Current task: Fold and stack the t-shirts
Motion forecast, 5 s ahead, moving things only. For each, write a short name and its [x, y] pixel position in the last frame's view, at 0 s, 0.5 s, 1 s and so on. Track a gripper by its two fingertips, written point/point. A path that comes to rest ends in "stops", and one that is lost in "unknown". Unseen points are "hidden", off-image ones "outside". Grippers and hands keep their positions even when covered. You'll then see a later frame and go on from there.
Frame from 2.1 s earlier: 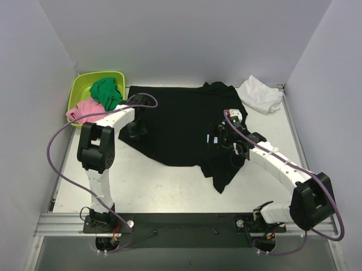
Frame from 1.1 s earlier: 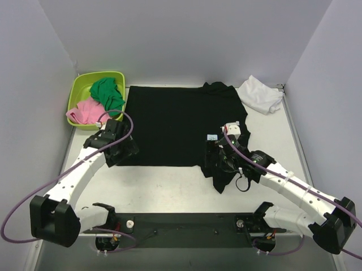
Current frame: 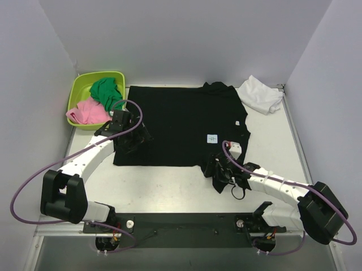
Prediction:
robot's right gripper: [205, 172]/[225, 176] [211, 176]/[231, 181] [201, 172]/[222, 172] [184, 172]/[205, 170] [181, 170]/[201, 169] [186, 172]/[206, 171] [184, 174]/[204, 174] [168, 178]/[188, 176] [178, 174]/[200, 172] [208, 162]/[229, 166] [203, 156]/[222, 161]

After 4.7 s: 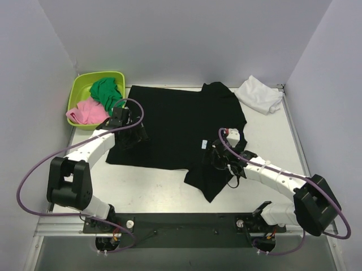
black t-shirt: [183, 133] [183, 133] [184, 133] [188, 136] [192, 140] stops
robot's left gripper: [133, 146]/[149, 139] [136, 147]/[151, 141] [138, 153]/[153, 146] [148, 152]/[164, 146] [146, 156]/[162, 151] [131, 162]/[147, 155] [118, 179]/[132, 168] [117, 186]/[129, 177] [117, 180]/[128, 171] [123, 172]/[123, 172] [126, 171]/[126, 171]
robot's right gripper: [205, 158]/[225, 162] [207, 157]/[225, 163] [210, 156]/[228, 162] [216, 155]/[233, 163] [224, 157]/[242, 167] [220, 155]/[240, 160] [215, 170]/[235, 172] [215, 173]/[235, 174] [216, 174]/[236, 176] [216, 175]/[236, 177] [217, 184]/[237, 187]

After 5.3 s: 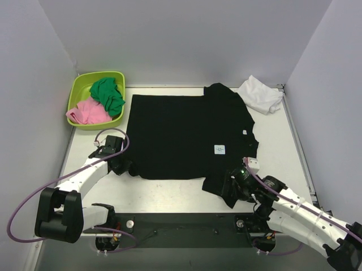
robot's left gripper: [128, 168]/[128, 168] [130, 165]/[130, 165] [131, 164]/[131, 164] [130, 164]/[130, 164] [127, 162]/[127, 162] [123, 160]/[123, 160] [121, 162]/[121, 162] [124, 158]/[124, 158] [125, 148]/[125, 148] stops
robot's right gripper: [222, 192]/[241, 196] [229, 203]/[242, 208] [226, 202]/[234, 205] [225, 203]/[227, 204] [230, 192]/[232, 193] [245, 178]/[247, 178] [257, 179]/[258, 180] [253, 164]/[255, 165] [249, 153]/[251, 153] [242, 147]/[243, 148] [247, 149]/[248, 150]

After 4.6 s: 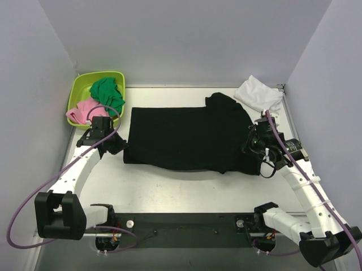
robot's left gripper: [126, 145]/[126, 145] [124, 148]/[124, 148] [124, 162]/[124, 162] [121, 166]/[121, 166] [122, 164]/[122, 164] [130, 155]/[130, 155] [131, 153]/[131, 153] [131, 151]/[131, 151] stops
robot's right gripper: [242, 147]/[244, 148] [248, 153]/[250, 153] [252, 169]/[254, 170] [257, 168]/[259, 169] [255, 166]/[257, 167] [254, 155]/[255, 156] [245, 149]/[247, 150] [244, 141]/[245, 142] [232, 132]/[234, 133] [226, 125]/[227, 126] [221, 127]/[222, 127]

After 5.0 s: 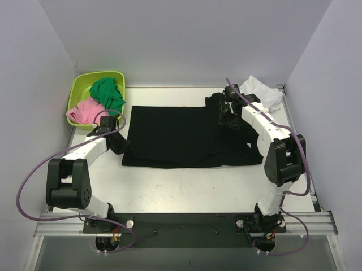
robot's left gripper: [129, 149]/[129, 149] [130, 142]/[130, 142] [119, 153]/[131, 141] [136, 155]/[149, 145] [140, 152]/[153, 143] [137, 160]/[150, 151] [130, 167]/[144, 158] [134, 161]/[147, 152] [138, 160]/[152, 152] [140, 153]/[153, 144] [141, 154]/[154, 145]
robot's right gripper: [220, 127]/[222, 127] [220, 127]/[221, 127] [216, 124]/[236, 128] [211, 145]/[231, 149] [208, 152]/[227, 156] [209, 158]/[227, 162] [217, 167]/[237, 172] [215, 156]/[235, 160] [213, 151]/[232, 155] [213, 151]/[232, 155] [212, 154]/[231, 158]

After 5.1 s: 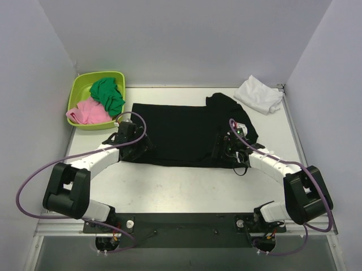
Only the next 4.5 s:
black t-shirt: [192, 134] [192, 134] [191, 140] [189, 144] [188, 147] stops
robot's left gripper: [141, 154]/[154, 146] [141, 156]/[154, 148] [138, 164]/[151, 156] [135, 176]/[148, 168] [137, 170]/[152, 161] [137, 166]/[152, 158] stops
robot's right gripper: [213, 154]/[231, 158] [213, 157]/[232, 161] [214, 159]/[232, 165] [223, 174]/[242, 182] [215, 161]/[233, 166] [212, 162]/[221, 165] [213, 161]/[214, 162] [201, 148]/[202, 148] [200, 151]/[213, 154] [207, 158]/[219, 160]

